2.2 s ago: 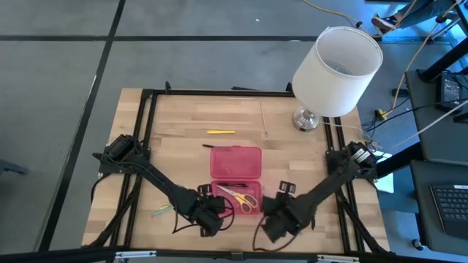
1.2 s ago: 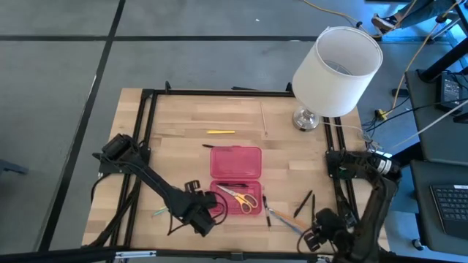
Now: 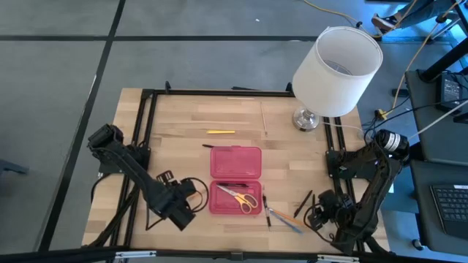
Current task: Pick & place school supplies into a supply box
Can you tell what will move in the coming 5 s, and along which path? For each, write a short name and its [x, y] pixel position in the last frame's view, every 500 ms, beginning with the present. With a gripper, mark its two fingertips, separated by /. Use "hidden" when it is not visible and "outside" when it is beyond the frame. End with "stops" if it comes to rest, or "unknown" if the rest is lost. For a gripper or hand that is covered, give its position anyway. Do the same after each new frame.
yellow pencil: [178, 201] [178, 201] [178, 201] [178, 201] [178, 202] [176, 203] [174, 203] [173, 203] [194, 202] [215, 201] [233, 199]
teal pencil: [173, 207] [173, 207] [173, 207] [173, 207] [173, 206] [178, 212] [184, 219] [190, 227] stops
robot's left gripper: [178, 191]/[181, 199] [166, 196]/[169, 203] [167, 201]/[170, 208] [165, 199]/[169, 205] [166, 200]/[170, 206] [164, 203]/[167, 209] [165, 207]/[165, 208] [169, 204]/[170, 204] [194, 205]/[194, 205] [215, 206]/[215, 206] [218, 200]/[218, 201]

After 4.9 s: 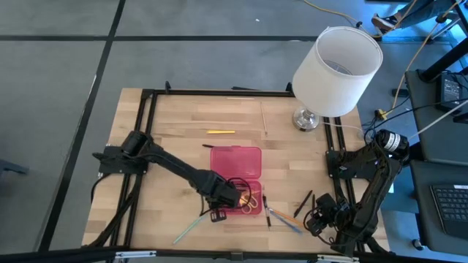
robot's left gripper: [218, 201]/[218, 202] [217, 201]/[218, 201] [218, 201]/[219, 202] [218, 200]/[219, 202] [218, 199]/[219, 203] [221, 199]/[220, 204] [217, 203]/[216, 209] [212, 202]/[210, 208] [213, 198]/[212, 204] stops
robot's right gripper: [311, 215]/[317, 211] [311, 215]/[317, 211] [311, 215]/[317, 211] [311, 216]/[316, 212] [311, 216]/[316, 212] [313, 223]/[319, 219] [311, 224]/[318, 221] [309, 225]/[316, 222] [311, 224]/[319, 222] [314, 223]/[318, 221] [318, 224]/[321, 223]

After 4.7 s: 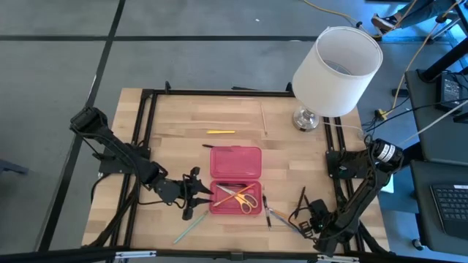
black pen: [311, 209] [311, 210] [284, 205] [249, 197] [238, 197] stops
robot's right gripper: [316, 223]/[318, 222] [319, 223]/[322, 222] [277, 210]/[278, 208] [249, 199]/[250, 197] [248, 203]/[249, 200] [249, 205]/[250, 202] [249, 205]/[250, 202] [256, 208]/[258, 203] [288, 213]/[293, 209] [297, 212]/[302, 211] [297, 212]/[301, 211]

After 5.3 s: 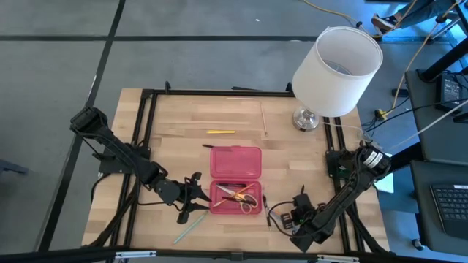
black pen: [300, 201] [297, 199] [296, 198] [295, 199] [296, 197] [286, 198] [270, 199] [256, 199] [242, 199] [237, 204] [236, 210]
robot's right gripper: [296, 213]/[301, 212] [294, 211]/[299, 210] [295, 212]/[299, 210] [296, 212]/[300, 210] [298, 210]/[300, 209] [298, 210]/[300, 208] [265, 207]/[267, 204] [247, 203]/[248, 200] [248, 205]/[249, 202] [249, 206]/[250, 203] [251, 208]/[253, 202]

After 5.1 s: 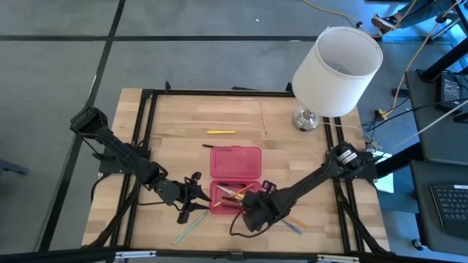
robot's right gripper: [253, 207]/[256, 201] [265, 209]/[269, 202] [266, 209]/[270, 203] [263, 209]/[270, 200] [273, 203]/[279, 196] [286, 195]/[291, 188] [287, 190]/[293, 184] [272, 209]/[278, 203] [266, 206]/[272, 201] stops

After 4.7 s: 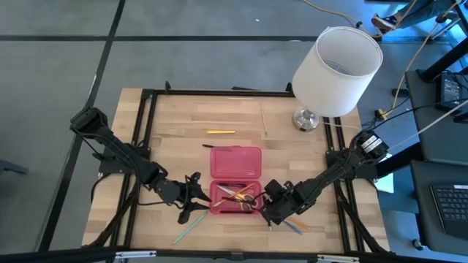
blue pen: [285, 221] [285, 221] [285, 221] [287, 221] [289, 220] [295, 212] stops
orange pencil: [290, 218] [291, 216] [294, 215] [295, 214] [296, 214] [302, 202] [305, 197] stops

